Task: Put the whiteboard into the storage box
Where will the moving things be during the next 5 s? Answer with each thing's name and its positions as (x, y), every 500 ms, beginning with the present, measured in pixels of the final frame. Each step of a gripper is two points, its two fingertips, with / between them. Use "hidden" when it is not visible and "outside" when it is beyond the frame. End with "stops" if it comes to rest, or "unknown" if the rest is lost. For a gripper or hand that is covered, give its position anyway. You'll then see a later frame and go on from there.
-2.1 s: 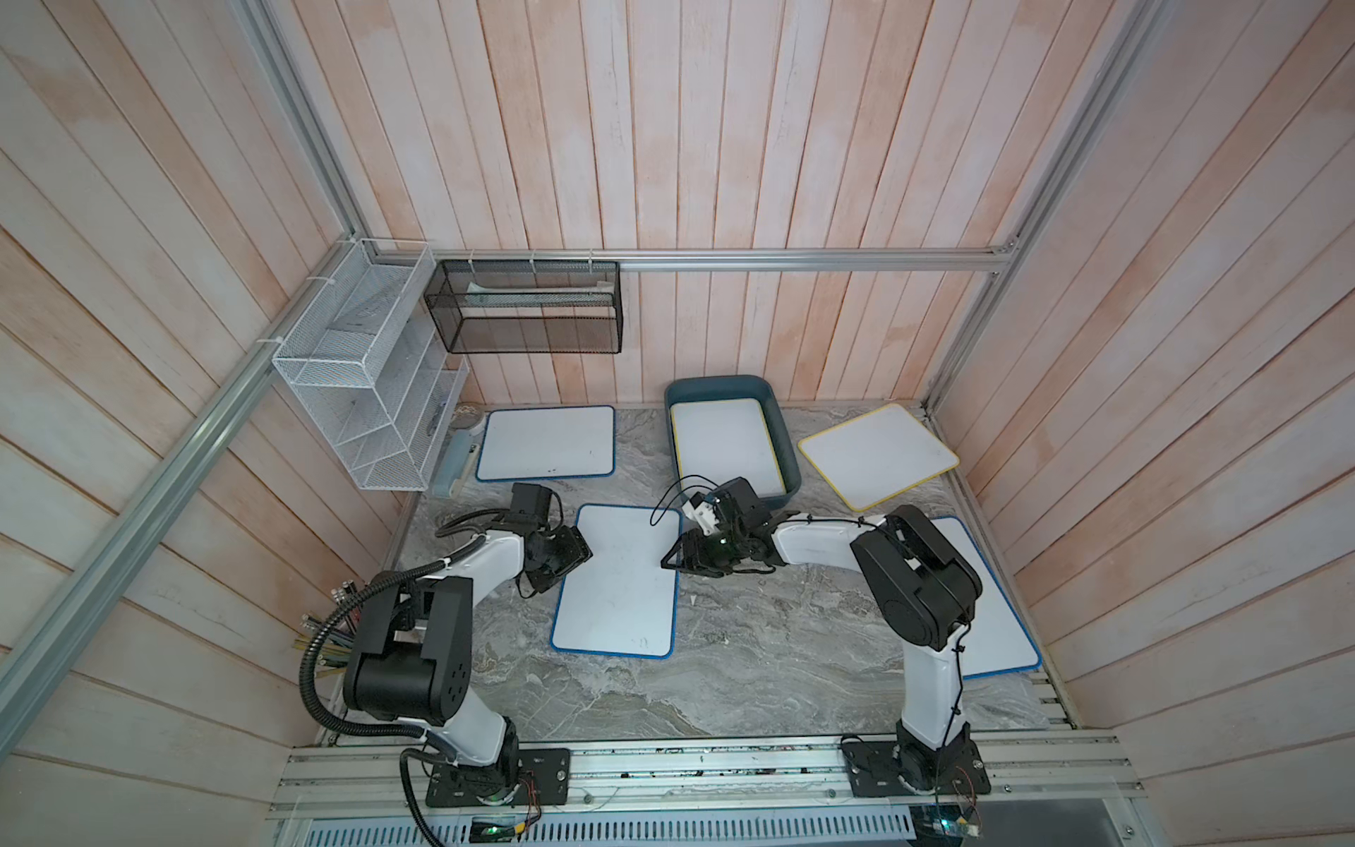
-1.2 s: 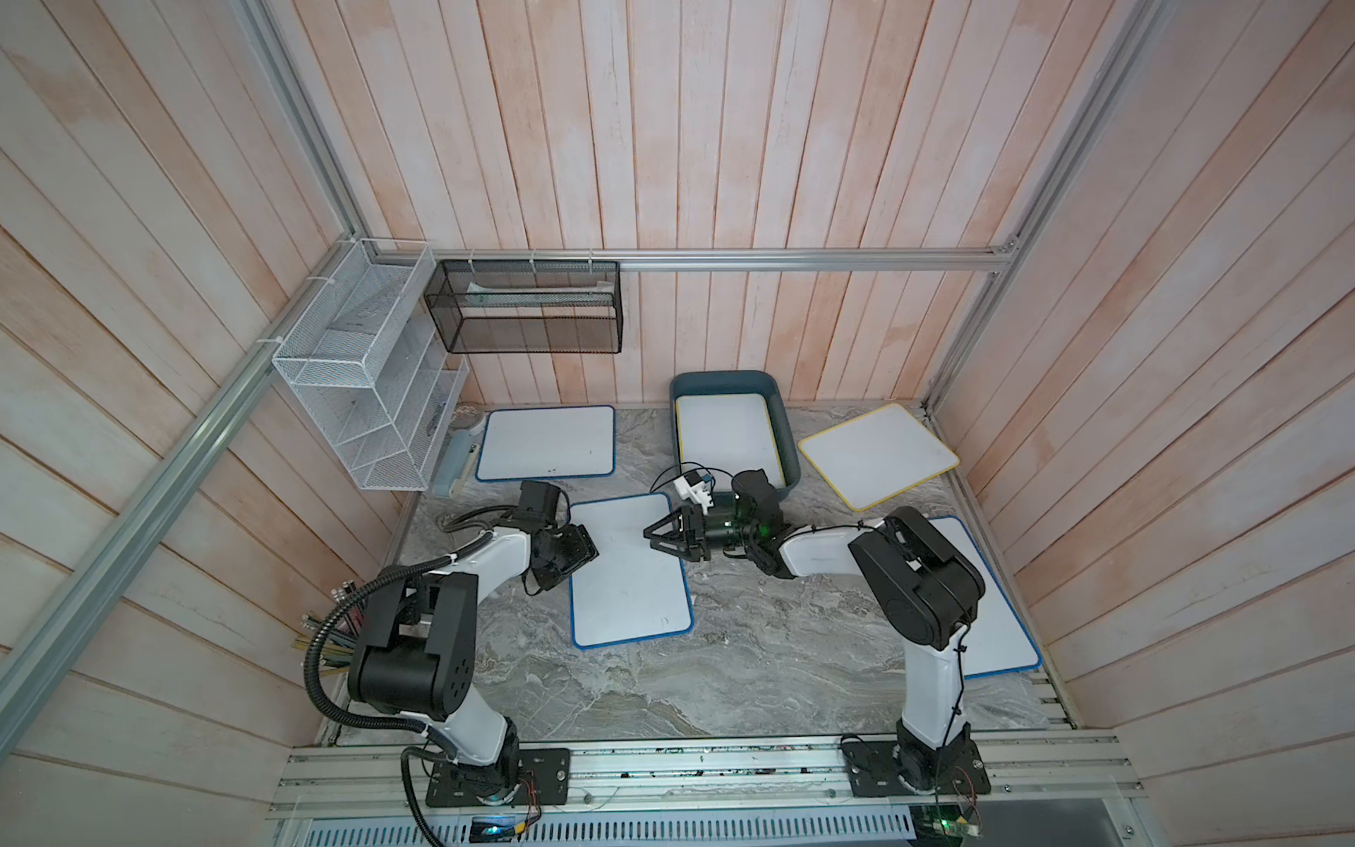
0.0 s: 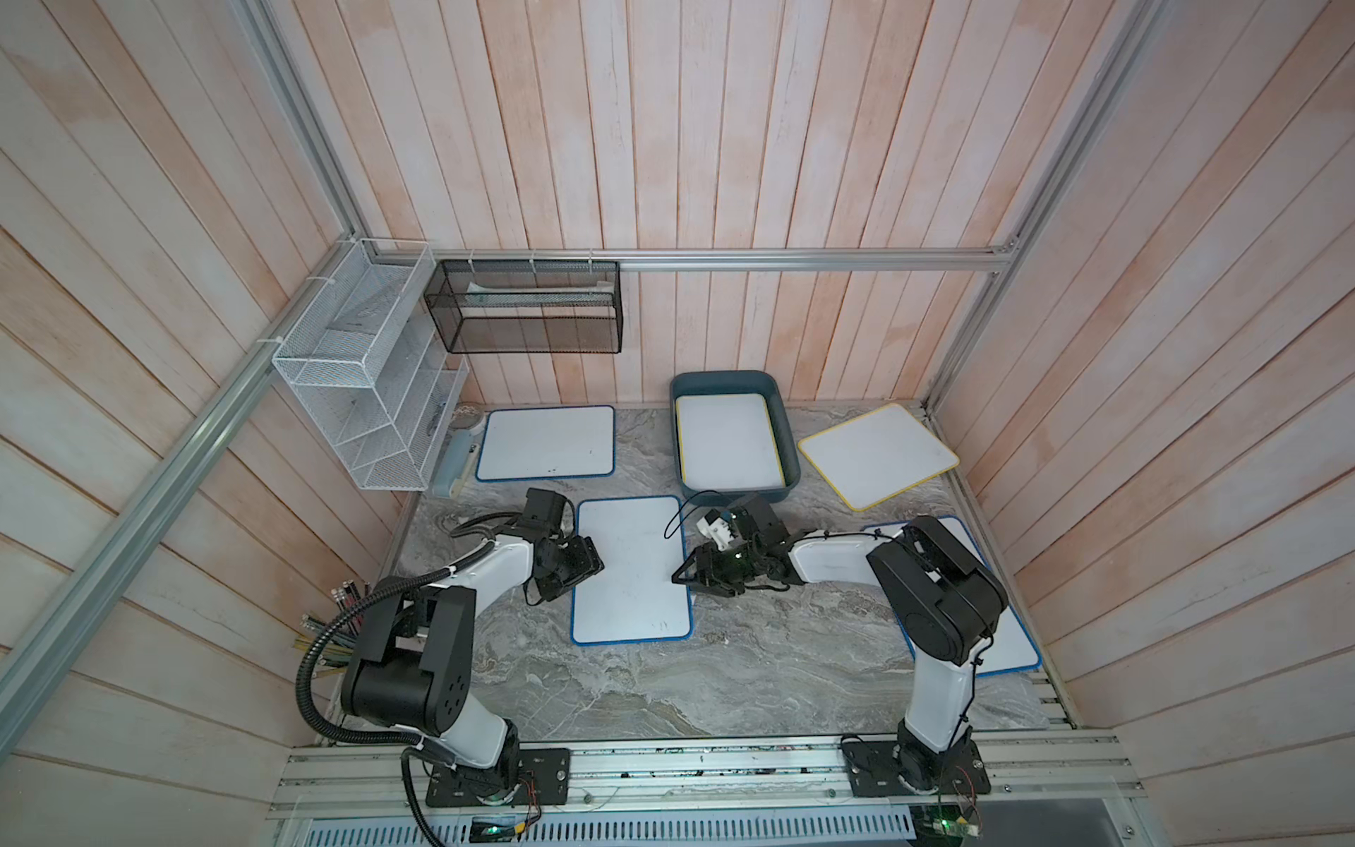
robot's left gripper: (574, 588)/(604, 570) (573, 587)/(602, 569) (573, 608)/(602, 586) (579, 619)/(608, 595) (584, 621)/(611, 596) (613, 596)/(637, 572) (605, 593)/(631, 570) (594, 608)/(620, 583) (585, 599)/(609, 574) (587, 596)/(610, 571) (595, 590)/(616, 565)
robot's right gripper: (671, 580)/(687, 588) (671, 581)/(683, 593) (672, 563)/(682, 575) (669, 541)/(675, 551) (666, 530)/(670, 541) (638, 580)/(642, 593) (663, 553)/(676, 559) (690, 554)/(708, 558) (681, 571)/(699, 572) (711, 529)/(731, 531) (684, 558)/(703, 557)

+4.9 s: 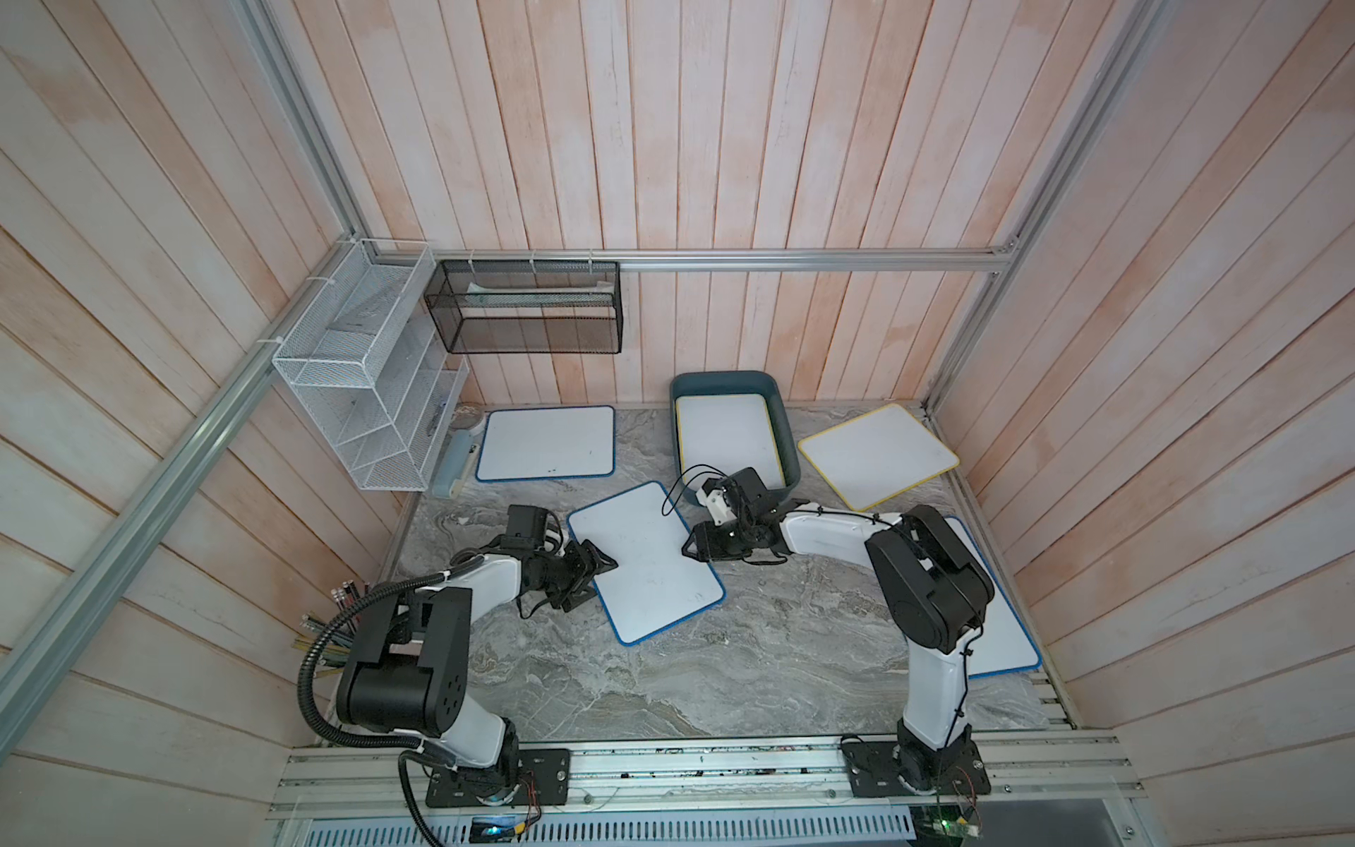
blue-framed whiteboard: (644, 561) (645, 567) (644, 565) (632, 567) (627, 567) (627, 563) (629, 554) (627, 536) (617, 534) stops
robot's left gripper: (596, 591)/(616, 565) (586, 591)/(608, 567) (591, 588)/(614, 565) (619, 551)/(636, 528) (553, 584)/(580, 560) (568, 595)/(591, 571) (577, 589)/(597, 562) (581, 544)/(597, 518) (624, 537)/(636, 514) (536, 548)/(562, 525) (547, 529)/(571, 510)
robot's right gripper: (682, 553)/(701, 552) (683, 570)/(701, 571) (682, 566)/(700, 568) (667, 572)/(682, 574) (666, 572)/(682, 574) (665, 571)/(681, 573) (669, 559)/(684, 561) (671, 551)/(686, 554) (652, 574)/(664, 576) stops

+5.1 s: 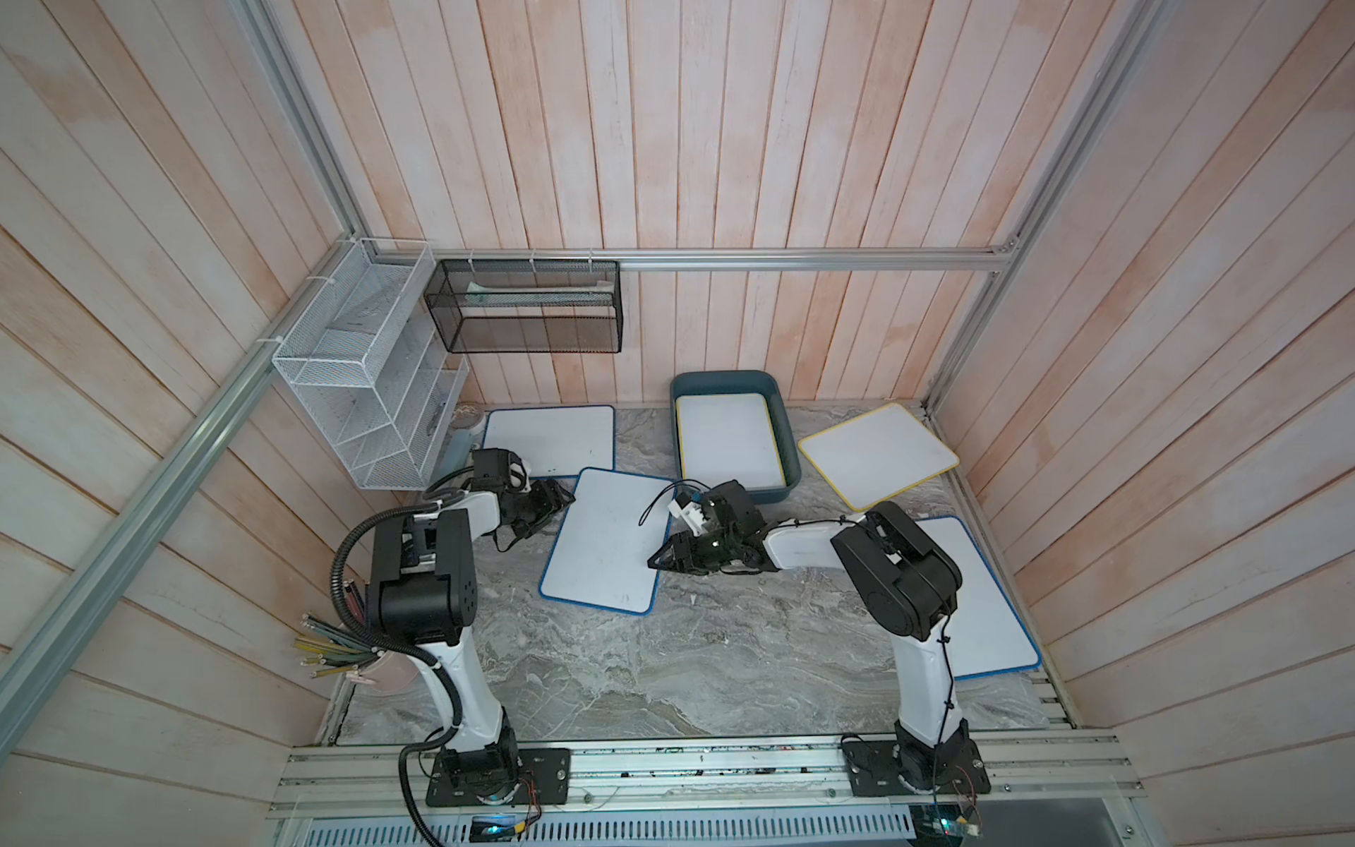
blue-framed whiteboard: (610, 540) (601, 538) (599, 538) (594, 543) (589, 539) (589, 533) (594, 529) (601, 525) (620, 506) (661, 487) (684, 474)
robot's left gripper: (551, 518)/(573, 499) (562, 492)/(582, 478) (571, 489)/(589, 476) (574, 489)/(589, 477) (568, 490)/(583, 477) (572, 479)/(578, 473) (581, 470)/(582, 469) (579, 467)/(579, 466) (584, 449)/(584, 448) (621, 434)/(622, 432) (628, 434)/(630, 426)
robot's right gripper: (650, 565)/(663, 568) (645, 557)/(658, 559) (644, 553)/(656, 556) (643, 549)/(654, 553) (639, 543)/(650, 547) (639, 543)/(650, 547) (640, 538)/(652, 542) (654, 537)/(668, 540) (682, 519)/(695, 523) (699, 513)/(702, 516) (718, 498)/(718, 499)

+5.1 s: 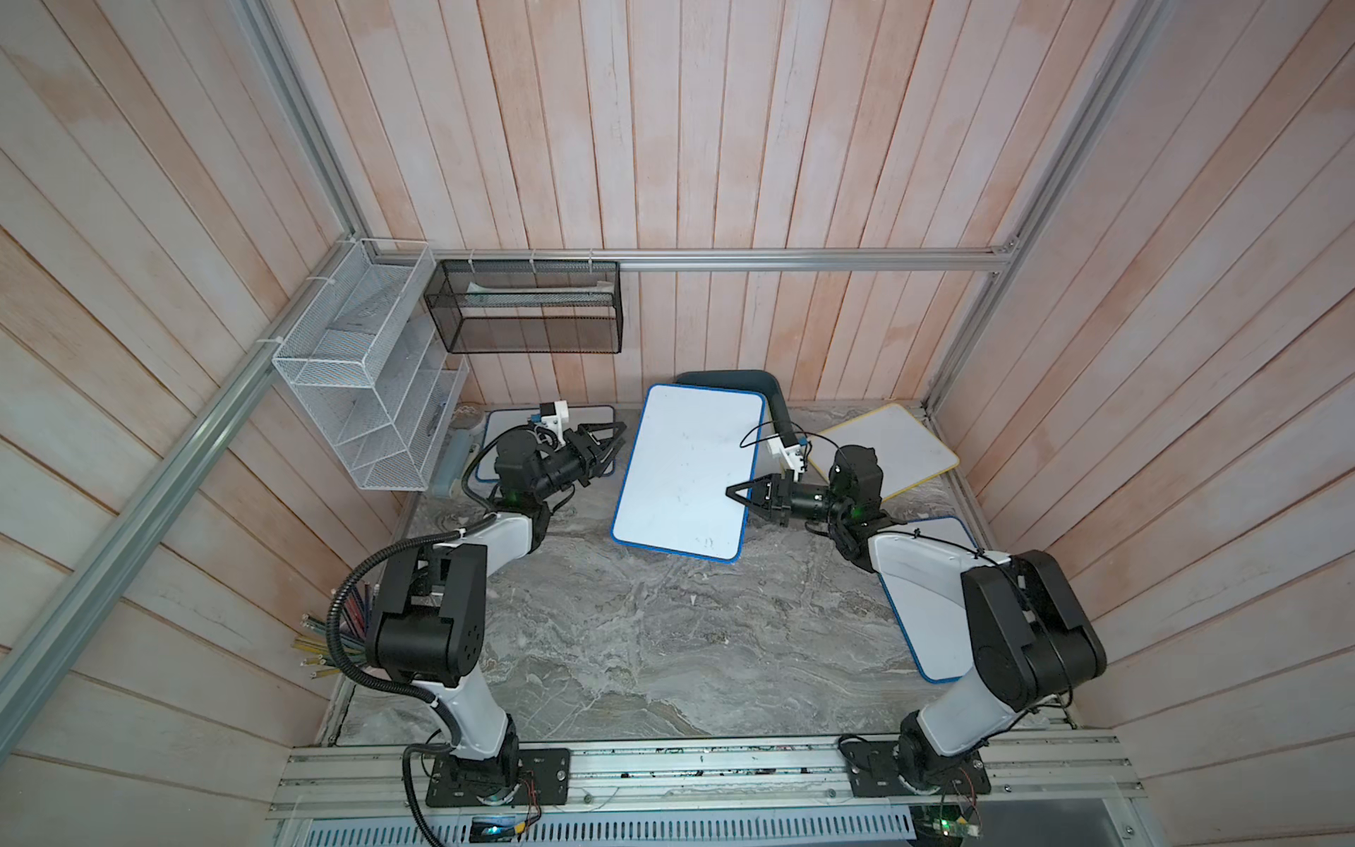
blue-framed whiteboard: (690, 470) (747, 419) (773, 421) (738, 451) (726, 457) (724, 463) stops
teal storage box: (735, 436) (735, 436) (735, 438) (732, 462) stops
robot's left gripper: (621, 437)/(623, 425) (596, 453)/(600, 440) (597, 474)/(602, 460) (597, 474)/(603, 461) (597, 476)/(603, 463) (597, 477)/(604, 464) (585, 479)/(595, 465) (560, 471)/(577, 460) (564, 462)/(581, 452) (567, 470)/(584, 462) (571, 486)/(590, 478)
robot's right gripper: (727, 491)/(727, 492) (777, 438)/(777, 439) (796, 437)/(797, 438) (769, 465)/(769, 466) (755, 468)/(756, 469) (754, 457)/(768, 462) (779, 444)/(796, 447) (751, 493)/(767, 494) (742, 511)/(757, 512) stops

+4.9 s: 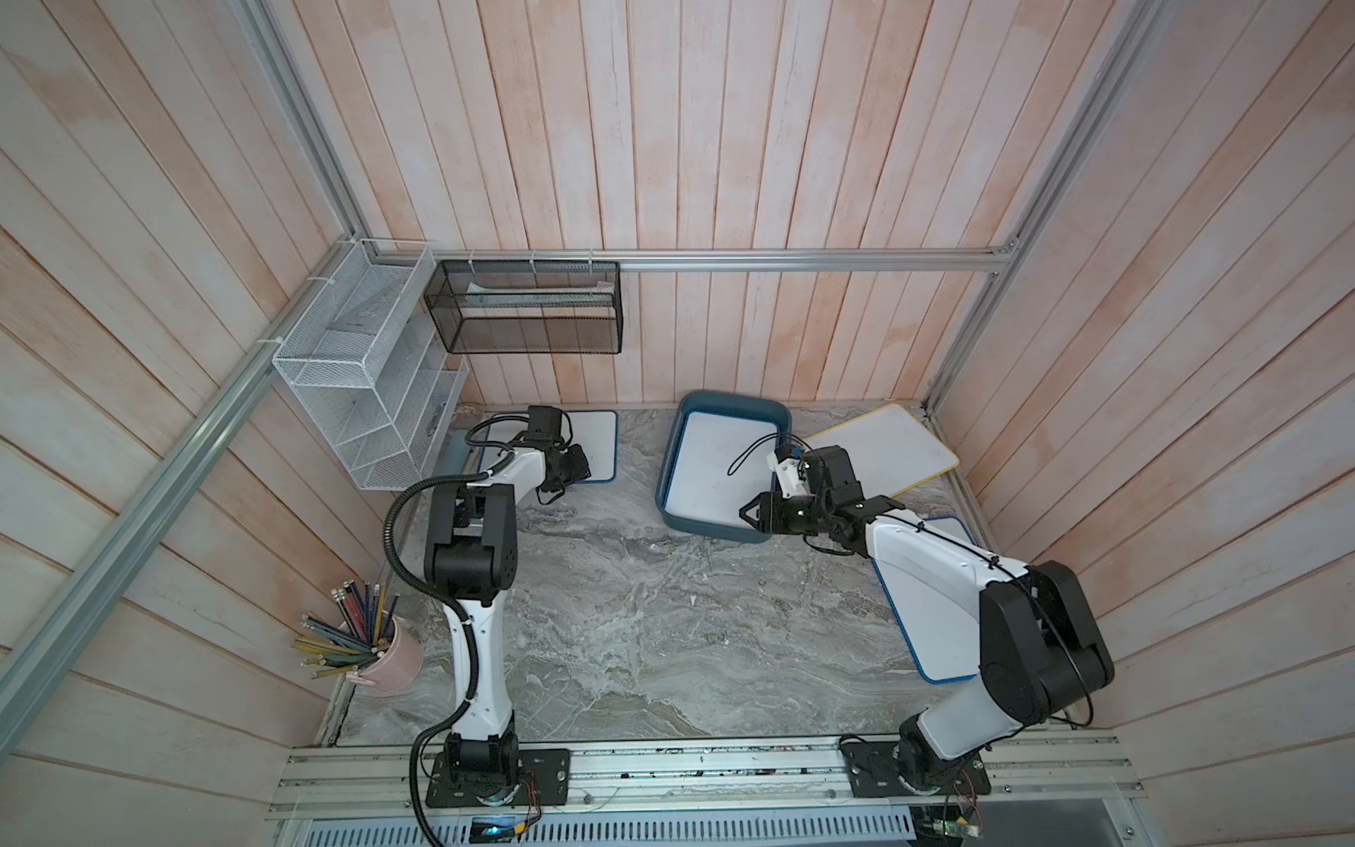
blue-framed whiteboard: (550, 447) (563, 481) (570, 526) (574, 559) (574, 559) (574, 559) (574, 559) (575, 561) (577, 564) (580, 567) (582, 581)
robot's left gripper: (570, 477)/(588, 470) (579, 521)/(598, 513) (575, 585)/(593, 575) (557, 595)/(577, 579) (526, 623)/(542, 601) (509, 624)/(523, 600) (510, 612)/(524, 589) (512, 600)/(525, 580) (512, 597)/(525, 577) (513, 587)/(525, 569) (525, 562)/(540, 546)
robot's right gripper: (741, 512)/(756, 513) (738, 512)/(753, 513) (691, 503)/(705, 501) (606, 500)/(621, 496) (602, 506)/(617, 501) (616, 513)/(632, 506) (613, 512)/(629, 505) (621, 512)/(637, 504) (626, 510)/(642, 504) (613, 537)/(628, 531) (623, 576)/(638, 574)

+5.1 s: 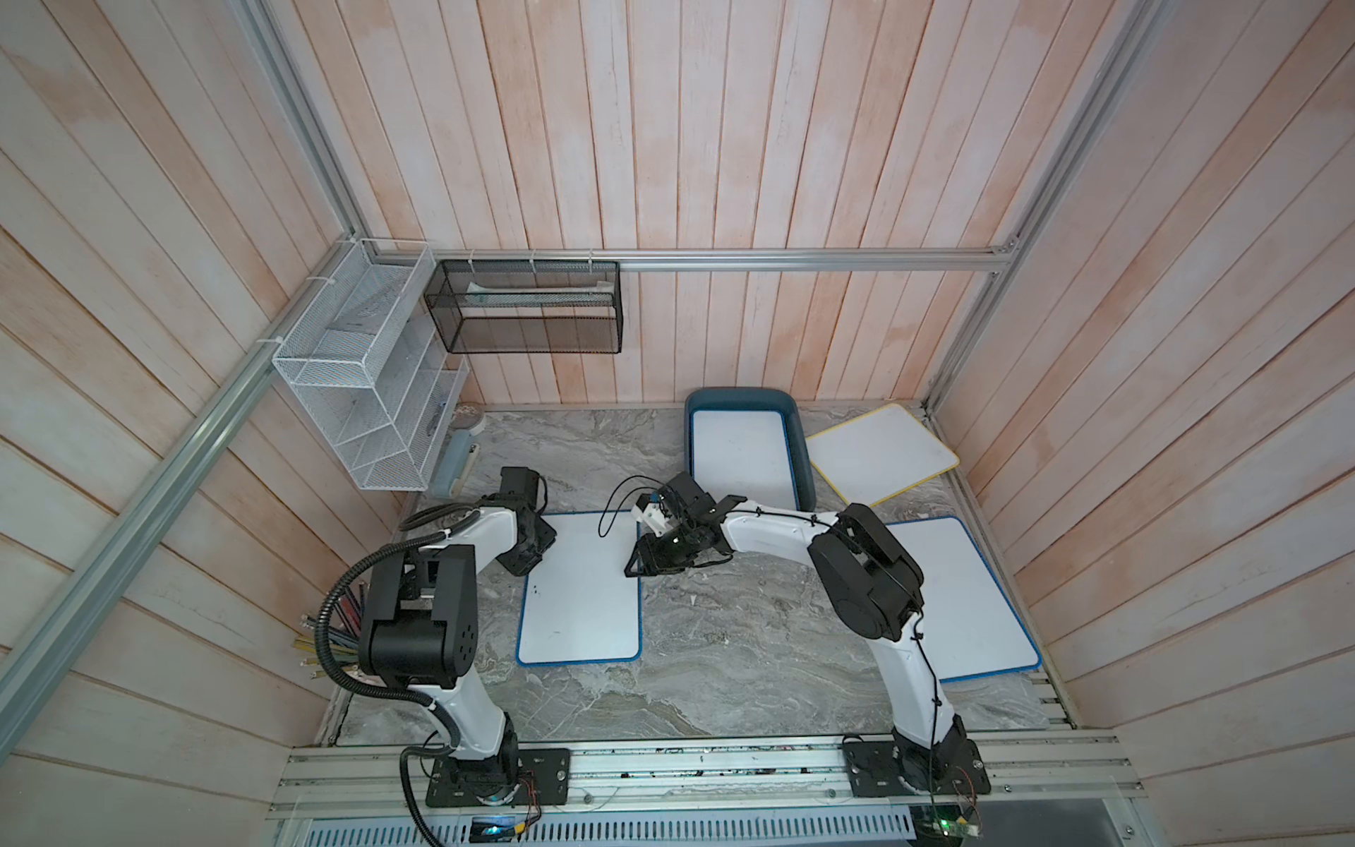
blue-framed whiteboard: (582, 584) (584, 584) (601, 581) (613, 581) (619, 580) (614, 571) (612, 565) (606, 551) (669, 561) (700, 565) (709, 563)
robot's left gripper: (526, 561)/(541, 546) (521, 578)/(540, 564) (538, 588)/(557, 575) (563, 576)/(579, 562) (563, 576)/(579, 562) (558, 568)/(573, 555) (558, 566)/(573, 553) (559, 554)/(574, 542) (577, 543)/(592, 531) (636, 569)/(650, 557) (639, 567)/(652, 555)
robot's right gripper: (625, 574)/(639, 572) (631, 566)/(646, 568) (615, 565)/(629, 568) (616, 564)/(629, 566) (665, 591)/(682, 592) (652, 572)/(667, 577) (651, 566)/(665, 571) (644, 547)/(658, 552) (631, 514)/(643, 518) (637, 533)/(649, 536) (737, 508)/(750, 512)

